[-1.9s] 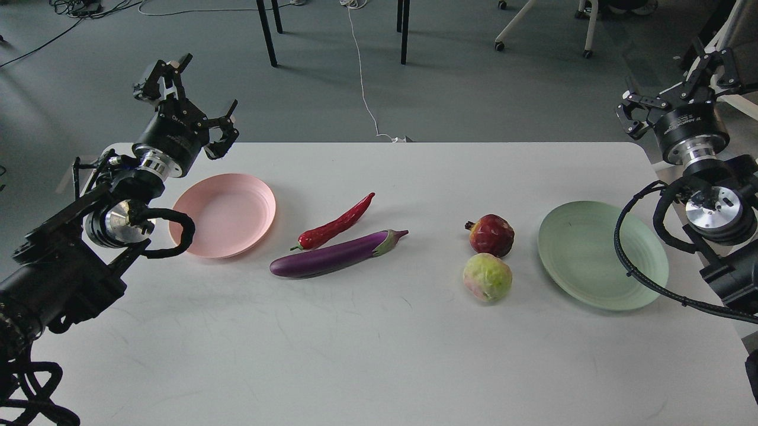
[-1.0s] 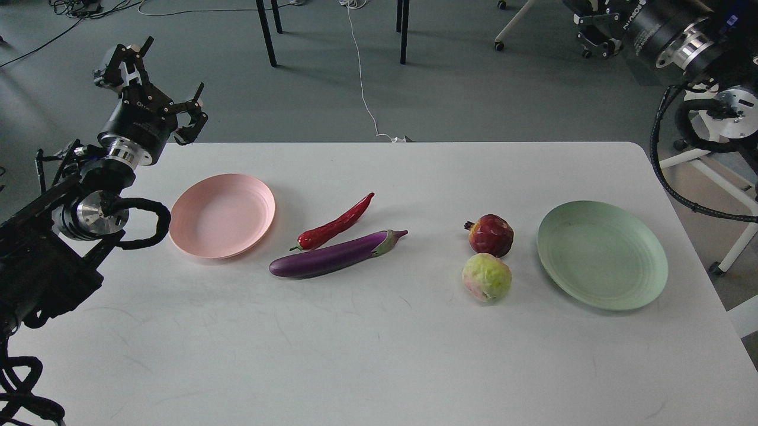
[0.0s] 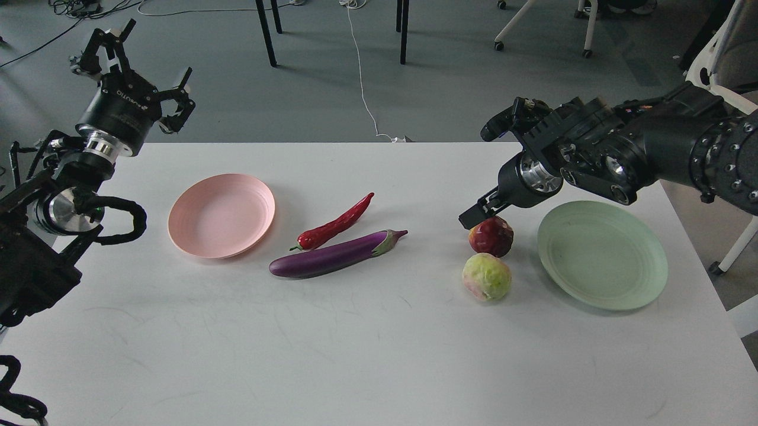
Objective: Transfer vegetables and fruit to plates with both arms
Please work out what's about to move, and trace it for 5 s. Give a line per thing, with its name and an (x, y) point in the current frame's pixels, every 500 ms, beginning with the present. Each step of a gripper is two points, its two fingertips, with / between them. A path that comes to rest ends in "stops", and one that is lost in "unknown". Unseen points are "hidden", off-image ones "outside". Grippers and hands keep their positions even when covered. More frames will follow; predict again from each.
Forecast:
dark red pomegranate: (490, 235) (486, 238) (586, 208) (631, 234) (635, 241) (639, 250) (643, 251) stops
yellow-green round fruit: (487, 277) (484, 278) (484, 278) (484, 278) (484, 278) (484, 278) (497, 255) (553, 247) (595, 251) (582, 247) (588, 254)
robot's left gripper: (134, 24)/(188, 67) (126, 23)/(181, 67) (99, 17)/(157, 61) (102, 14)/(159, 59) (94, 12)/(152, 58) (78, 11)/(138, 57) (59, 12)/(120, 59) (50, 9)/(113, 56) (65, 9)/(125, 56) (99, 0)/(149, 54) (262, 111)/(247, 136)
robot's right gripper: (467, 229)/(499, 208) (481, 249)/(496, 237) (580, 200)/(600, 192) (623, 251)/(663, 239) (566, 220)/(604, 206) (471, 267)/(499, 243) (478, 294)/(487, 282) (541, 233)/(555, 221) (577, 264)/(613, 245) (557, 190)/(595, 184) (591, 13)/(592, 58)

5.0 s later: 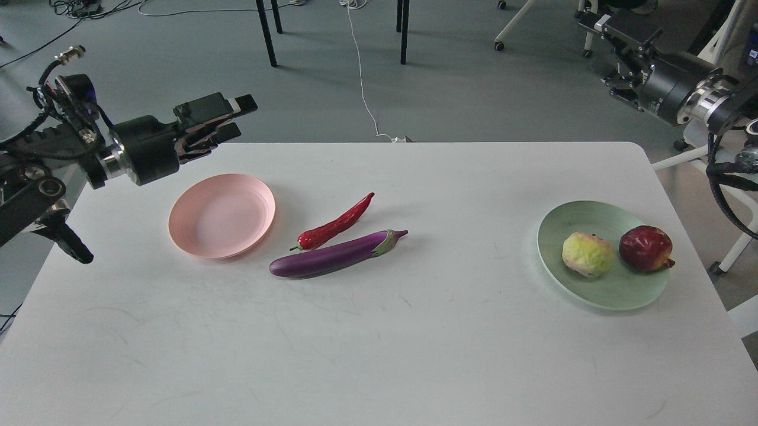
purple eggplant: (335, 256) (335, 256) (337, 257) (299, 208) (223, 192) (219, 215) (223, 221) (219, 215) stops
red chili pepper: (335, 226) (335, 226) (335, 226) (333, 226) (333, 226) (333, 226) (333, 226) (330, 224) (327, 222) (327, 222) (312, 216)
robot's left gripper: (267, 114)/(250, 138) (366, 229)/(341, 207) (349, 264)/(340, 252) (308, 224)/(304, 219) (204, 203)/(189, 197) (223, 204)/(194, 194) (344, 207)/(322, 187) (336, 248)/(322, 232) (336, 235)/(322, 221) (325, 239)/(311, 227) (304, 230)/(301, 228)
robot's right gripper: (595, 11)/(593, 57) (734, 26)/(674, 73) (748, 95)/(683, 128) outside/(694, 121) (752, 88)/(685, 120) outside/(702, 114) outside/(706, 116) outside/(717, 113) outside/(715, 113) stops

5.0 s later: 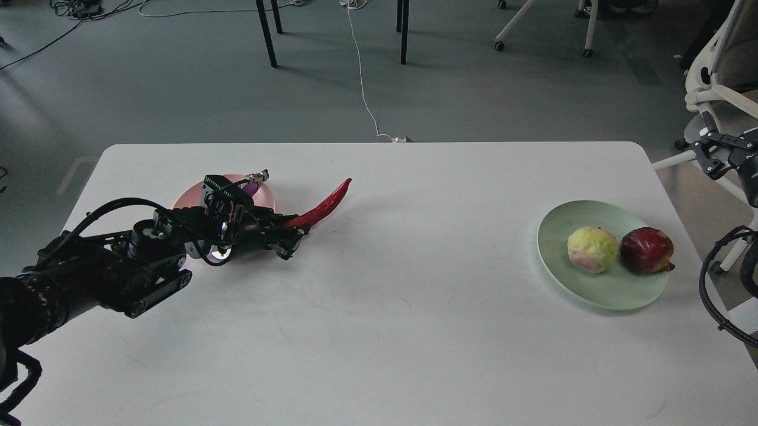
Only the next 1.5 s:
purple eggplant: (217, 212) (214, 213) (199, 212) (194, 213)
red chili pepper: (311, 215) (253, 213) (232, 221) (229, 223)
robot's left gripper: (304, 229)/(300, 227) (236, 224)/(228, 219) (223, 230)/(189, 213) (219, 40)/(212, 79)
robot's right gripper: outside/(712, 110) outside/(705, 110) outside/(713, 106) outside/(725, 67)

